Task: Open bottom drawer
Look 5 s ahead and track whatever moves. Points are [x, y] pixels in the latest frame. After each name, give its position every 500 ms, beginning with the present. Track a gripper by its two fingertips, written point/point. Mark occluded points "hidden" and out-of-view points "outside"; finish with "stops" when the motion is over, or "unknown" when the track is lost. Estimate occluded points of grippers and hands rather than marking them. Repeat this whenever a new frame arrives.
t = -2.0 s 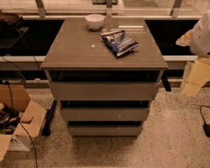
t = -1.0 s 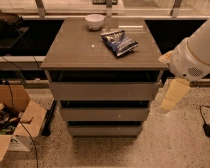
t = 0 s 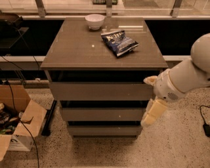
robot gripper with yellow fingers: [144, 125]/[144, 81] [136, 134]/[137, 92] [133, 145]/[136, 105] [131, 149]/[134, 111] [130, 152]/[134, 116] [125, 151]/[133, 118] [122, 150]/[132, 120] [121, 150]/[132, 123] [120, 150]/[131, 125] [119, 149]/[129, 126] [116, 148]/[128, 127]

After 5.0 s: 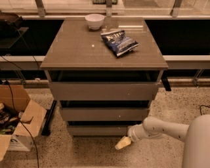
grey drawer: [105, 129] [105, 129] [105, 129] [105, 129] [105, 129] [105, 131] [105, 133] [105, 133] [105, 134] [105, 134] [105, 135]
robot gripper with yellow fingers: [116, 148]/[128, 127] [114, 145]/[126, 125] [113, 140]/[125, 123] [113, 138]/[125, 123] [114, 136]/[122, 125] [116, 134]/[118, 129] [116, 136]/[118, 131] [114, 138]/[121, 128] [112, 140]/[123, 125] [114, 143]/[122, 130] [117, 146]/[122, 137]

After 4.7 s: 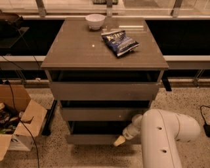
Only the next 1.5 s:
grey drawer: [105, 134] [105, 136] [105, 139] [104, 143]
robot gripper with yellow fingers: [115, 145]/[120, 135] [118, 147]/[122, 138] [118, 153]/[124, 143] [117, 162]/[126, 148]

